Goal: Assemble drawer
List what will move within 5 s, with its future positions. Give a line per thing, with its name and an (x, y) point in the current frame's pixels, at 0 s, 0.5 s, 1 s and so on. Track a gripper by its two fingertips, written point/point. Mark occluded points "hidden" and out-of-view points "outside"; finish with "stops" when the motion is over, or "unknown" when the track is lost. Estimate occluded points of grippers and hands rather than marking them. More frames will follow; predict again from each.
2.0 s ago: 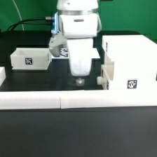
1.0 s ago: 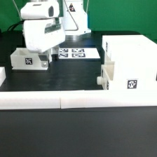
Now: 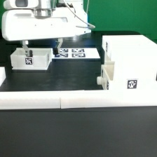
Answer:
white drawer with knob: (31, 59) (31, 59) (31, 59) (31, 59) (31, 59) (31, 59) (32, 59) (37, 58) (49, 53) (55, 52) (59, 54)
robot gripper: (31, 57)/(54, 54) (26, 50)/(51, 48) (29, 51)/(54, 50) (37, 55)/(60, 54) (40, 59)/(60, 59) (45, 60)/(54, 60) (47, 60)/(52, 60) (54, 58)/(56, 58) (67, 53)/(69, 53) (71, 50)/(74, 50) (70, 51)/(72, 50)

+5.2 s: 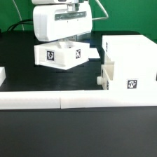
white drawer with knob: (62, 55) (70, 56) (76, 60) (77, 62) (81, 63) (87, 64) stops
robot gripper: (69, 51)/(71, 51) (66, 53)/(67, 52) (69, 56)/(69, 55) (70, 59)/(70, 58) (73, 60)/(73, 59) (79, 61)/(79, 60) stops

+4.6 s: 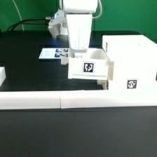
white drawer with knob: (87, 64) (89, 64) (90, 64) (92, 64) (92, 64) (92, 64) stops
robot gripper: (78, 61)/(78, 60) (80, 61)/(80, 59) (82, 60)/(82, 59) (82, 61)/(82, 60) (82, 61)/(82, 60) (82, 61)/(82, 60) stops

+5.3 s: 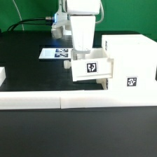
white drawer with knob: (91, 64) (90, 65) (93, 65) (94, 65) (94, 65) (94, 65) (94, 64) (94, 63) (94, 64) (94, 64) (95, 65)
robot gripper: (81, 62)/(81, 61) (81, 63)/(80, 61) (84, 65)/(82, 57) (85, 66)/(83, 56) (86, 66)/(83, 56) (86, 65)/(82, 56) (86, 64)/(82, 55) (86, 63)/(82, 54) (86, 64)/(82, 55) (86, 65)/(81, 56) (86, 66)/(81, 56)

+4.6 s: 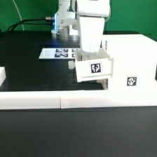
white drawer with knob: (94, 65) (95, 65) (95, 66) (96, 66) (97, 65) (98, 65) (99, 65) (99, 65) (99, 65) (101, 64) (113, 64)
robot gripper: (86, 66)/(81, 56) (86, 66)/(81, 56) (86, 67)/(81, 57) (86, 67)/(80, 57) (87, 64)/(80, 55) (88, 57)/(82, 49) (90, 50)/(83, 42) (65, 53)/(60, 44) (63, 59)/(60, 50) (64, 68)/(63, 58) (83, 69)/(80, 59)

